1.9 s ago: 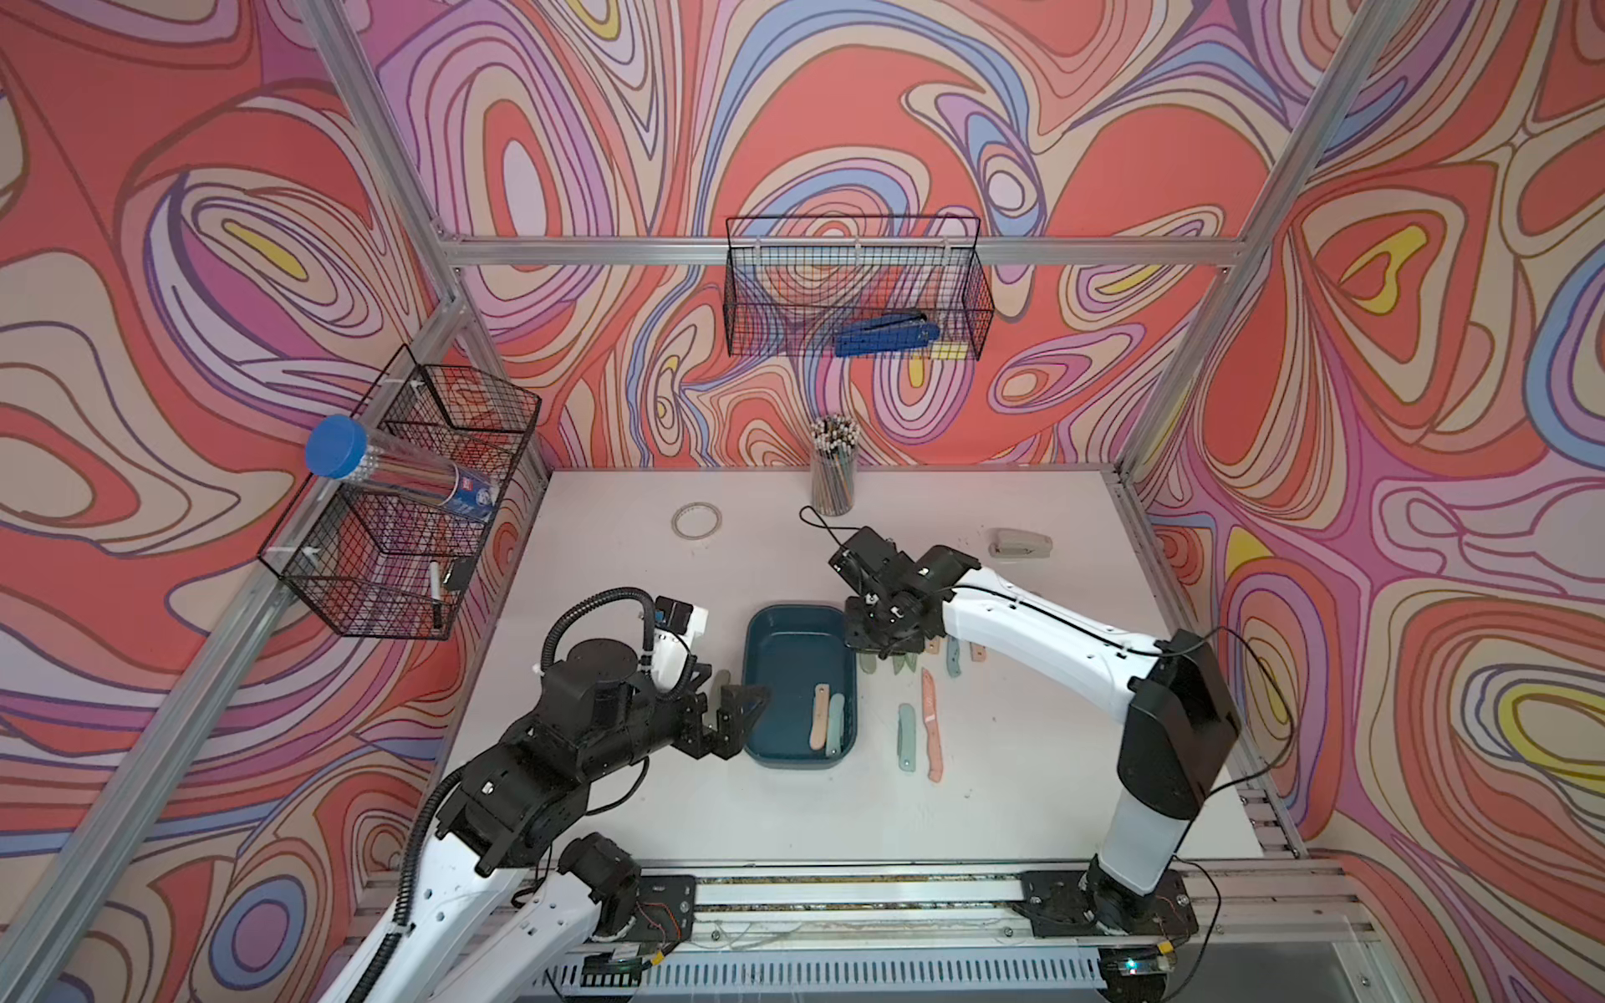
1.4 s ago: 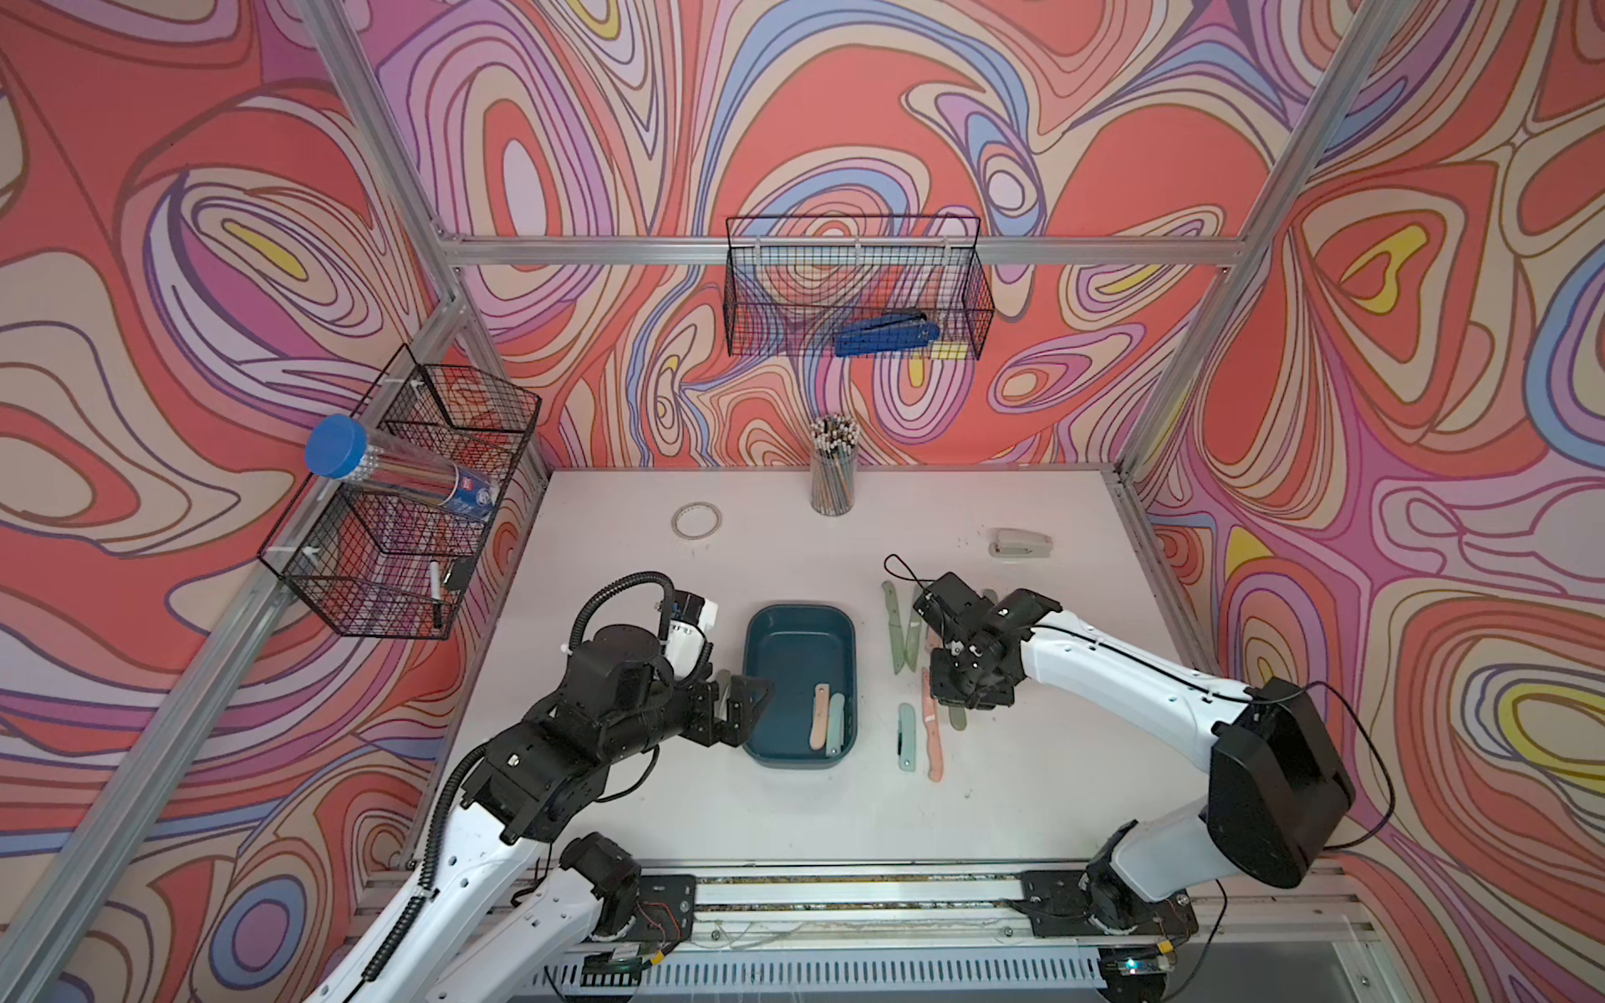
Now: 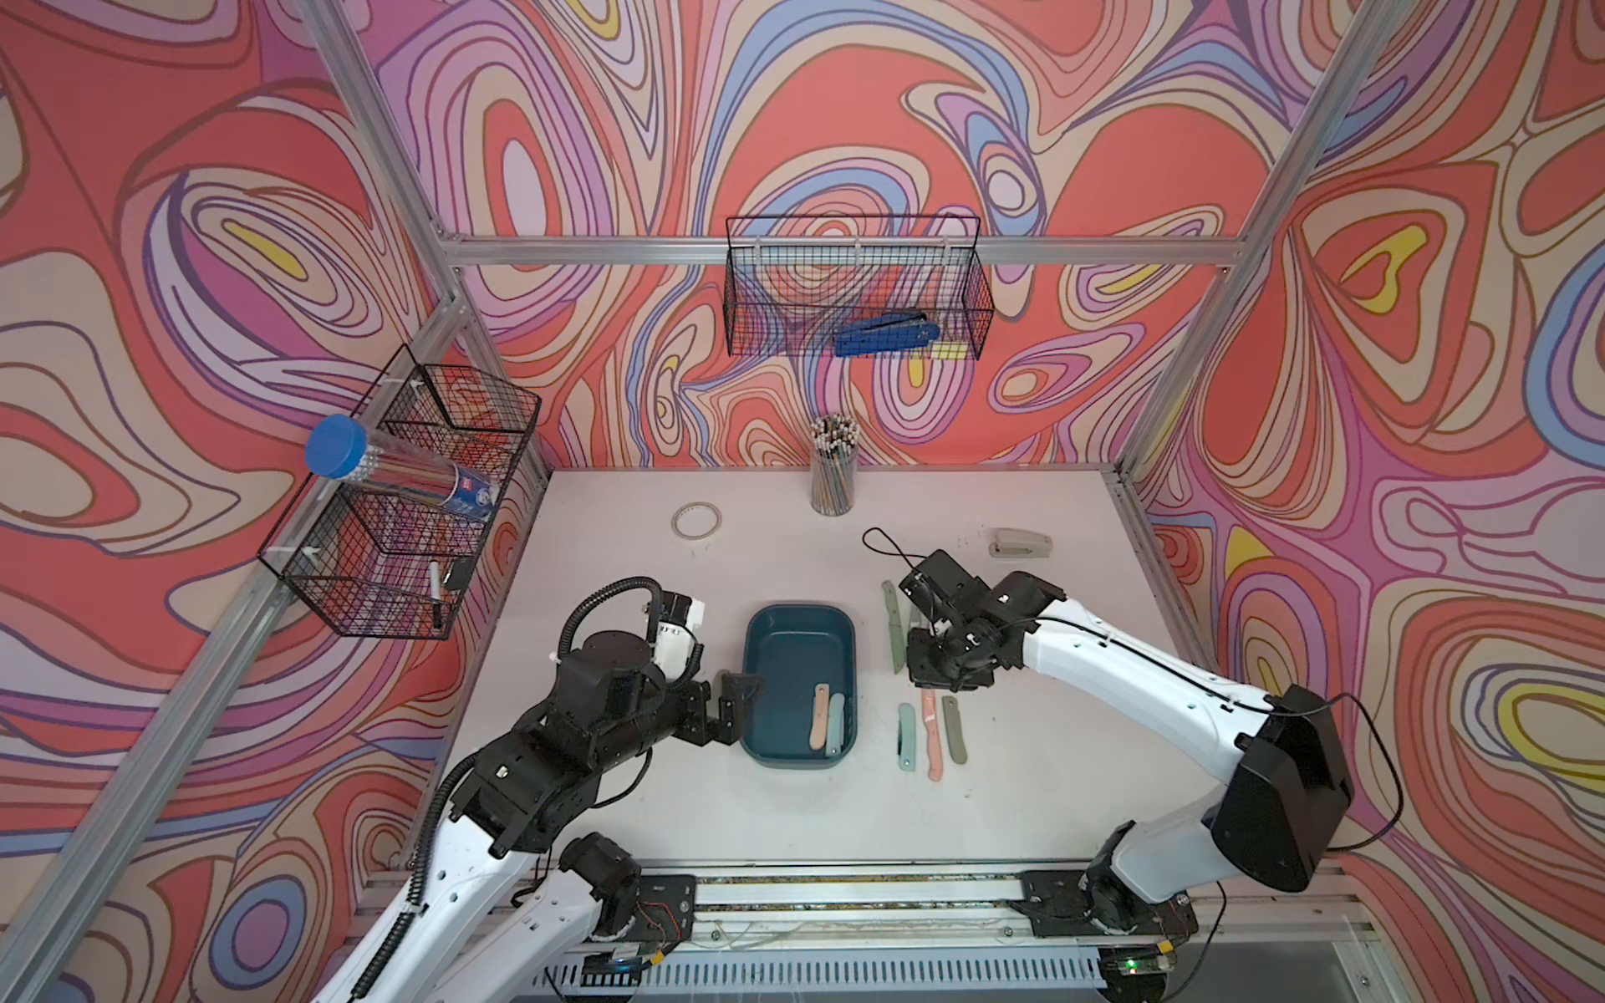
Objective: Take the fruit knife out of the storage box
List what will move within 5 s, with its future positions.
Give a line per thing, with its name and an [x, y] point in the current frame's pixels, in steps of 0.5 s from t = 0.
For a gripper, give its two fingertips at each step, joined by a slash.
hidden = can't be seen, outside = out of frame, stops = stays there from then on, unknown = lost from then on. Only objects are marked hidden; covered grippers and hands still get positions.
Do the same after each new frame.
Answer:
peach folding knife: [820, 717] [820, 717] [820, 717] [820, 717] [815, 714] [817, 706] [828, 701] [827, 689] [821, 673] [888, 649] [944, 686]
robot's right gripper: [913, 676]/[936, 677] [810, 680]/[837, 679] [805, 709]/[832, 707] [801, 718]/[828, 716] [802, 714]/[819, 712] [804, 707]/[818, 705] [828, 698]/[841, 697] [821, 691]/[834, 689] [812, 670]/[825, 669] [867, 638]/[882, 637] [979, 711]/[994, 712]

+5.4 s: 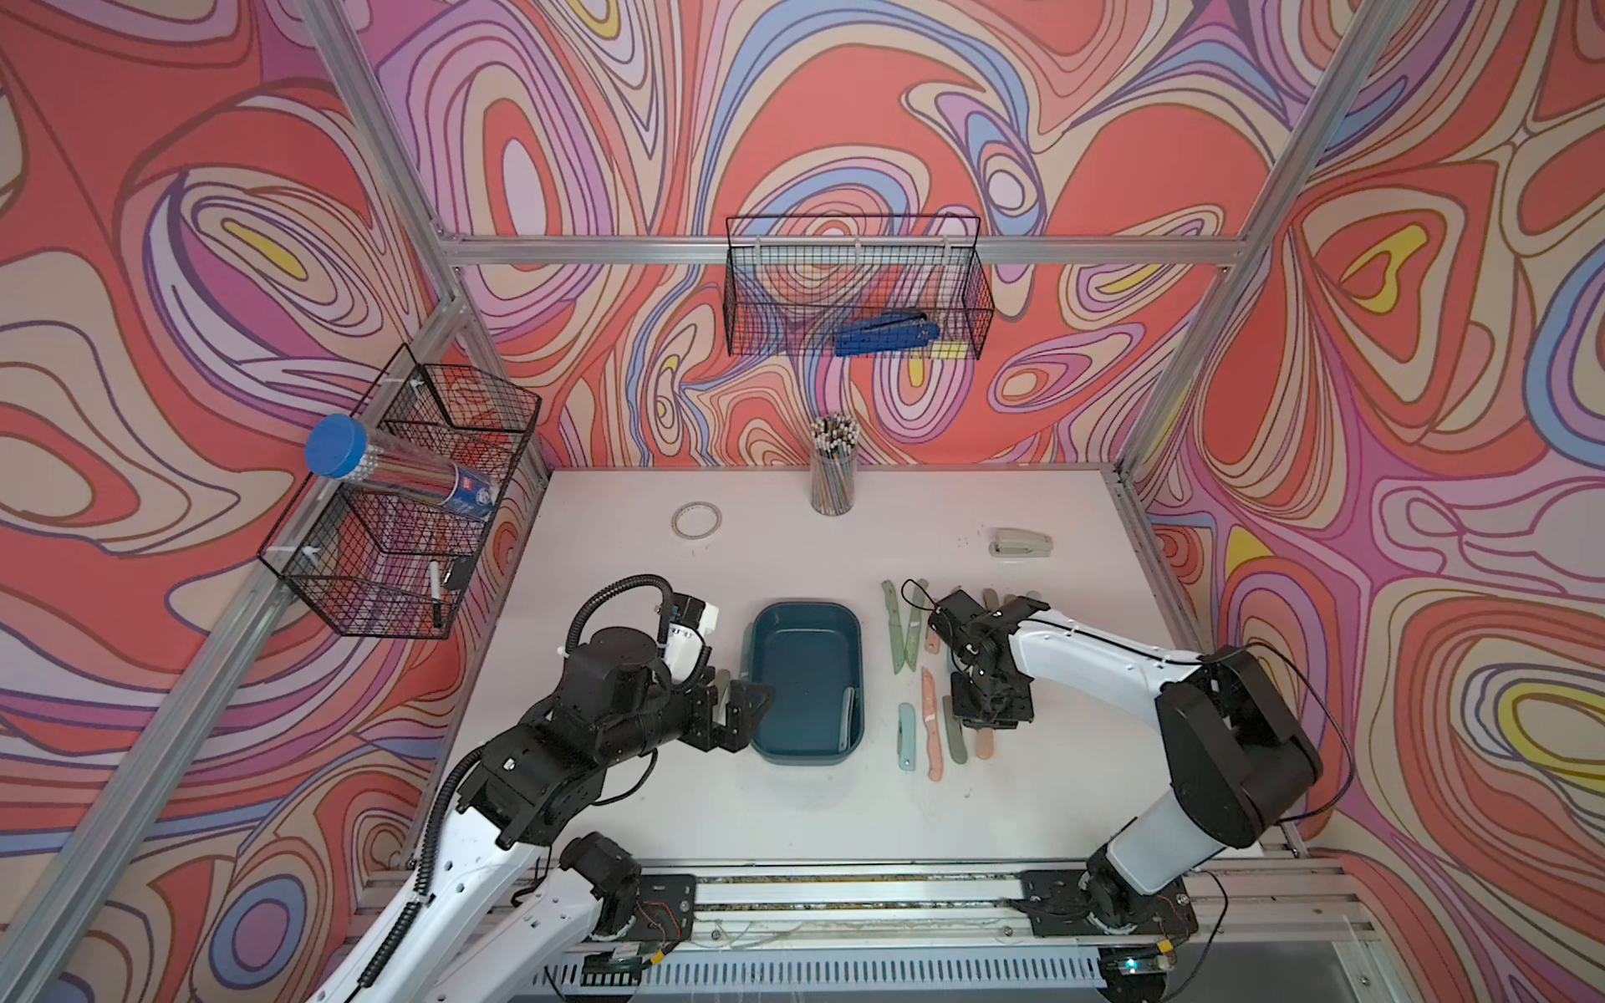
pale mint folding knife: [845, 720] [845, 720] [845, 720] [845, 720] [838, 720] [830, 720] [822, 717] [812, 712] [818, 683] [907, 682] [998, 707]
robot's left gripper: [716, 673]/[776, 692] [715, 672]/[774, 691] [694, 668]/[759, 682] [680, 666]/[747, 678] [679, 665]/[746, 678] [679, 665]/[746, 678] [679, 665]/[746, 678] [680, 665]/[747, 678] [681, 666]/[748, 678] [697, 672]/[760, 686] [715, 675]/[775, 693]
robot's right gripper: [977, 726]/[992, 726] [973, 729]/[993, 729] [904, 662]/[927, 663] [822, 692]/[845, 691] [827, 712]/[851, 710] [819, 730]/[854, 726] [808, 725]/[827, 723] [805, 712]/[820, 711] [809, 681]/[824, 679] [898, 640]/[915, 642] [1005, 717]/[1025, 720]

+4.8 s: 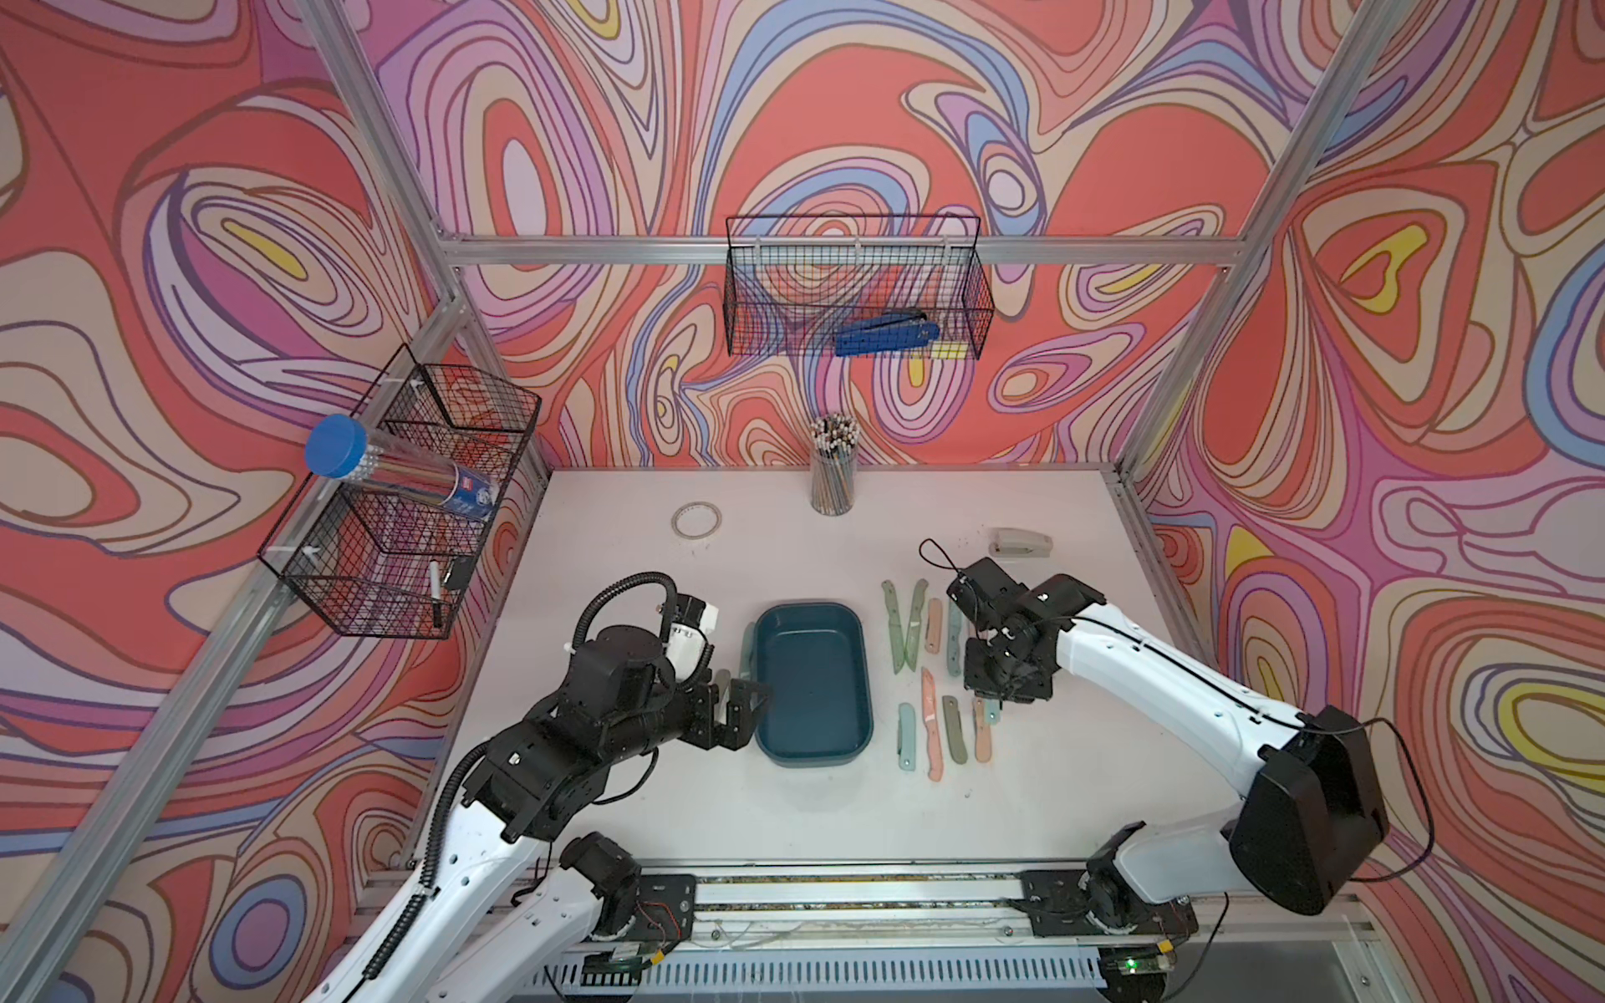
pale mint folding knife: [991, 695] [1008, 725] [1008, 722] [1008, 722] [1008, 722] [1008, 722] [1008, 722] [1008, 722] hidden hidden hidden
robot's right gripper: [984, 690]/[1003, 692] [1002, 725]/[1020, 728] [999, 723]/[1018, 725] [998, 723]/[1017, 725] [999, 719]/[1019, 722] [999, 708]/[1025, 712] [980, 669]/[1016, 677] [811, 682]/[844, 668] [797, 742]/[826, 720] [804, 756]/[832, 736] [786, 704]/[819, 691]

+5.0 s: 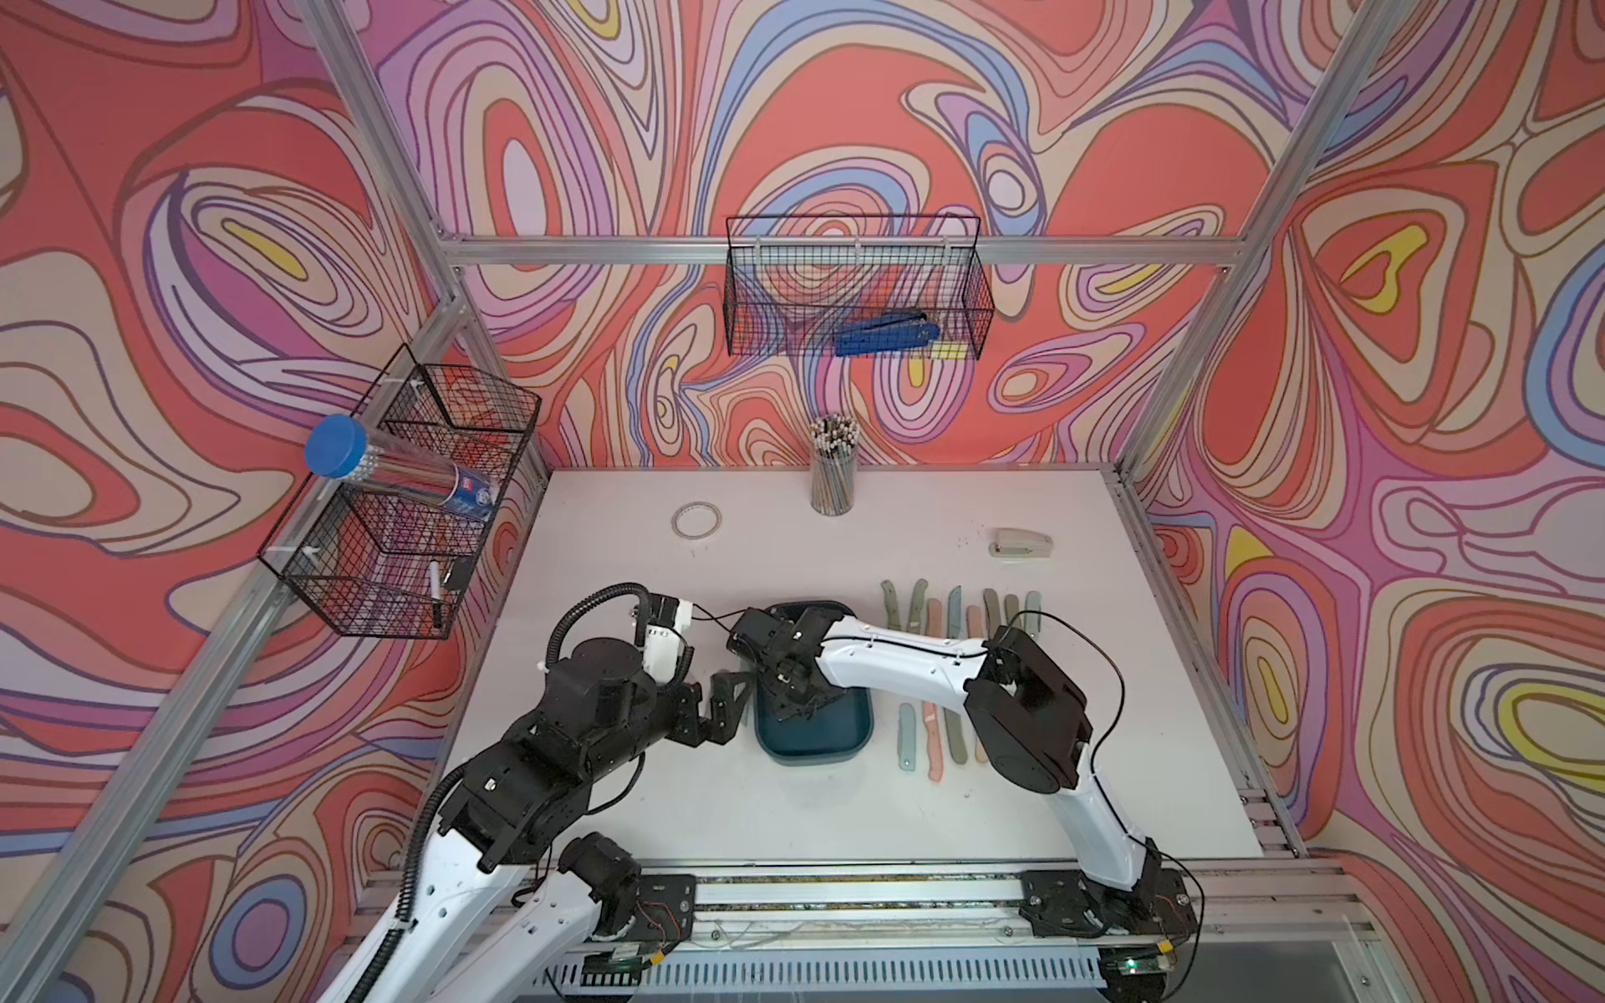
robot's left gripper: [690, 662]/[754, 677] [689, 662]/[754, 677] [691, 662]/[756, 677] [691, 661]/[756, 676] [691, 661]/[756, 676] [690, 661]/[755, 675] [688, 661]/[754, 675] [687, 661]/[753, 675] [670, 658]/[739, 668] [642, 645]/[718, 649] [612, 626]/[685, 617]
robot's right gripper: [786, 704]/[819, 691] [806, 666]/[838, 658] [795, 681]/[828, 669] [786, 724]/[816, 704] [781, 761]/[809, 737] [775, 746]/[804, 722] [809, 690]/[843, 680] [810, 690]/[845, 681] [801, 619]/[841, 607] [894, 583]/[948, 576] [928, 585]/[990, 581]

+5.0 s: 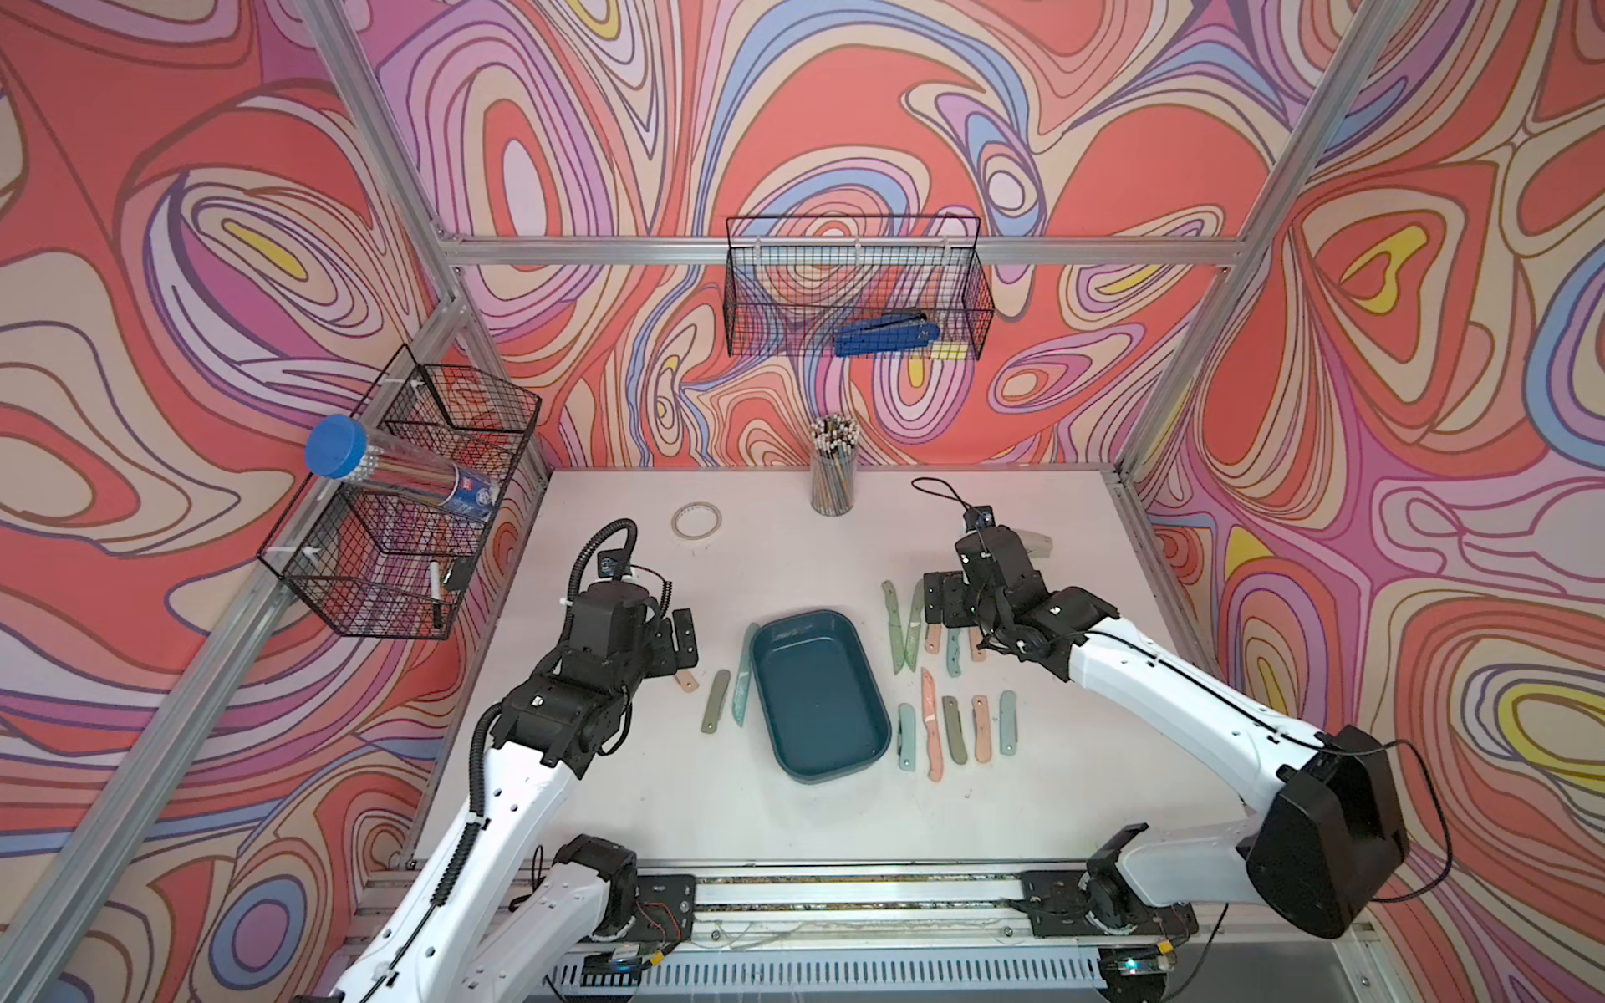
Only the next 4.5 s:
robot's left gripper: [612, 626]/[685, 617] [609, 617]/[680, 607] [583, 613]/[652, 598] [586, 618]/[651, 606] [609, 610]/[671, 605] stops
robot's right gripper: [928, 585]/[990, 581] [973, 572]/[1040, 573] [998, 581]/[1062, 585] [985, 601]/[1046, 605] [997, 594]/[1059, 596] [1007, 582]/[1068, 587] stops

